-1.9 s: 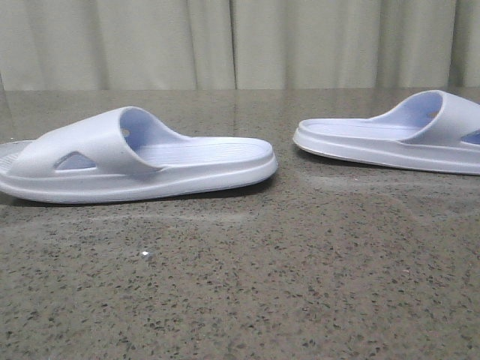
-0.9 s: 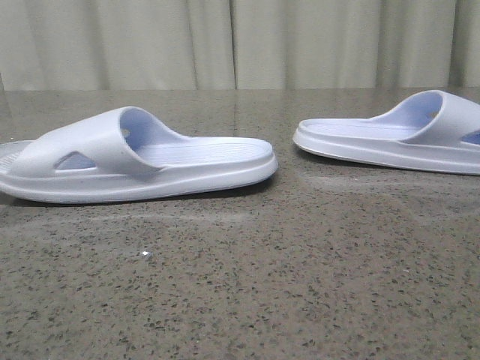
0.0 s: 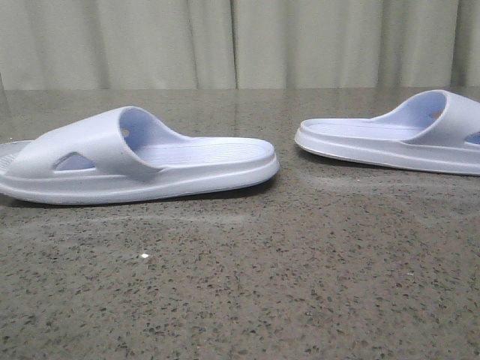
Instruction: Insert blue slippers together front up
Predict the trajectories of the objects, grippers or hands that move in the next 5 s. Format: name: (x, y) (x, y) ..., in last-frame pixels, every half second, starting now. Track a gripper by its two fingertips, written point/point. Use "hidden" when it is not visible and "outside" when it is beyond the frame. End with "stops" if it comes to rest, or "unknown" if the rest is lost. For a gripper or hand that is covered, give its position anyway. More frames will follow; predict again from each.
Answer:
pale blue slipper: (131, 160) (131, 160) (131, 160) (131, 160) (131, 160) (131, 160) (131, 160) (121, 153) (93, 136) (82, 108) (101, 73)
pale blue slipper: (420, 138) (420, 138) (420, 138) (420, 138) (420, 138) (416, 137) (412, 137) (405, 131) (389, 117) (369, 83) (343, 29)
left gripper: outside outside outside outside outside outside (19, 129)/(0, 192) (35, 133)/(9, 196) outside outside outside

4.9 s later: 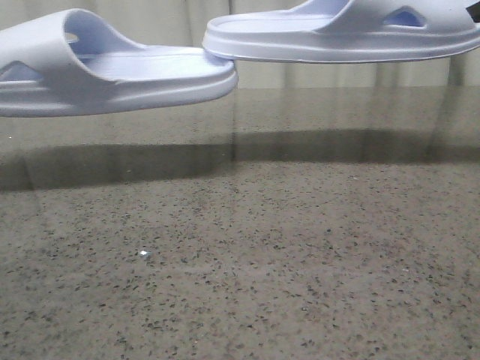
pale blue slipper: (95, 72) (133, 75) (156, 76) (164, 114) (168, 103) (165, 116) (171, 139) (172, 142) stops
pale blue slipper: (347, 26) (323, 40) (299, 46) (266, 91) (273, 84) (273, 103) (263, 108) stops
left gripper: outside outside (37, 50)/(24, 74) (67, 60)/(55, 84) (67, 56)/(55, 80) (61, 68)/(49, 93) (63, 93)/(50, 122) (38, 34)/(17, 81) outside outside outside
right gripper: (467, 11)/(478, 36) (443, 20)/(461, 46) (412, 34)/(431, 57) (352, 81)/(372, 97) (372, 64)/(387, 100) (429, 38)/(441, 78) (434, 36)/(446, 75) (453, 33)/(467, 73) (462, 26)/(478, 69) outside outside

